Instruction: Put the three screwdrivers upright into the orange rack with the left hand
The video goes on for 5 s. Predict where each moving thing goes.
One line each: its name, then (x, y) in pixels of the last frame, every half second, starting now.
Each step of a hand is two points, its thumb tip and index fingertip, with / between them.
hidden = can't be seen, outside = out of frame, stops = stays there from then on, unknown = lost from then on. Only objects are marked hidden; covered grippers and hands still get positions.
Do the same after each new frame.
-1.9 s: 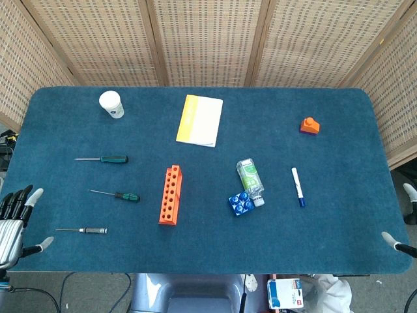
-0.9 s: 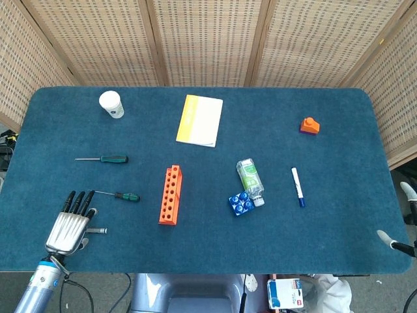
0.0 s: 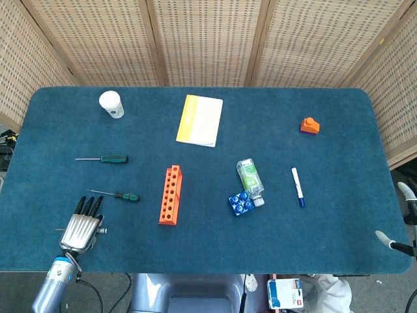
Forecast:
silver-handled screwdriver: (83, 230) (83, 230) (83, 230) (84, 229) (86, 225) (95, 214) (109, 208) (130, 202) (152, 205) (162, 208) (164, 207)
left robot hand: (95, 238)/(102, 217) (98, 236)/(104, 217) (99, 235)/(105, 218) (101, 234)/(106, 220) (101, 230)/(105, 218) (101, 217)/(103, 209) (108, 211)/(111, 203) (128, 205)/(131, 197) (150, 207)/(153, 198) (160, 209)/(164, 200) (162, 209)/(165, 201)

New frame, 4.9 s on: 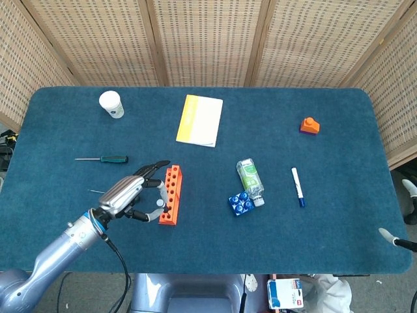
left robot hand: (162, 209)/(166, 201) (162, 209)/(165, 201) (163, 210)/(166, 202) (164, 209)/(167, 200) (165, 211)/(167, 202) (166, 213)/(169, 205) (167, 215)/(170, 207) (170, 216)/(172, 208) (168, 215)/(171, 207) stops

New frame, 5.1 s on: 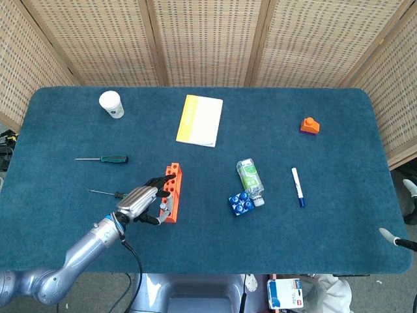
green and black contoured screwdriver: (117, 195) (117, 195) (117, 195) (117, 195) (117, 195) (117, 195) (117, 195) (117, 195) (116, 194) (112, 190) (111, 184)
left robot hand: (168, 212)/(170, 207) (169, 221)/(180, 194) (147, 217)/(156, 167) (118, 208)/(123, 183) (127, 205)/(130, 186) (132, 205)/(134, 190) (130, 203)/(132, 190) (131, 202)/(133, 191) (130, 200)/(131, 190) (124, 195)/(124, 184) (120, 189)/(119, 178)

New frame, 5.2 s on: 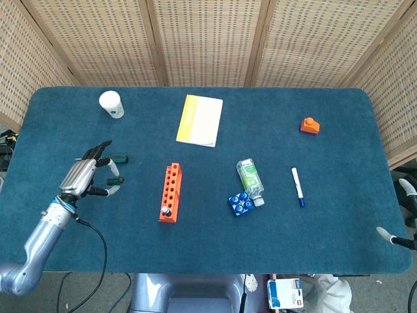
green and black contoured screwdriver: (111, 182) (133, 177) (165, 181) (169, 180) (168, 178) (170, 177) (172, 178) (173, 181) (174, 184) (175, 186) (174, 188)
left robot hand: (119, 186)/(118, 175) (134, 181)/(133, 169) (162, 184)/(163, 171) (166, 183)/(167, 169) (166, 180)/(166, 167) (169, 179)/(170, 167) (171, 180)/(171, 168) (175, 184)/(174, 171) (176, 187)/(176, 174) (176, 189)/(176, 176) (176, 190)/(176, 178)

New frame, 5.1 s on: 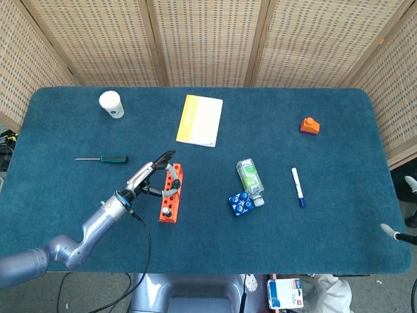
left robot hand: (176, 190)/(176, 178) (175, 191)/(175, 179) (169, 187)/(173, 174) (158, 180)/(168, 161) (139, 174)/(158, 150) (126, 172)/(152, 153) (132, 176)/(158, 157) (142, 179)/(168, 160) (147, 180)/(174, 162) (150, 181)/(178, 163) (154, 182)/(181, 165)

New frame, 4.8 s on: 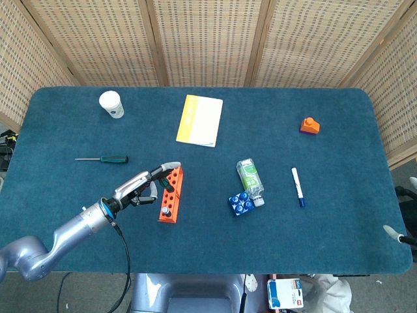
teal straight-handled screwdriver: (104, 159) (104, 159) (104, 159) (104, 159) (104, 159) (104, 159) (104, 159) (104, 160) (107, 158) (117, 152) (124, 145)
left robot hand: (152, 182)/(180, 164) (155, 183)/(183, 165) (147, 179)/(166, 154) (123, 181)/(126, 134) (116, 170)/(117, 145) (119, 166)/(119, 149) (121, 166)/(120, 152) (122, 165)/(120, 154) (122, 161)/(122, 150) (125, 154)/(123, 142) (127, 148)/(126, 136)

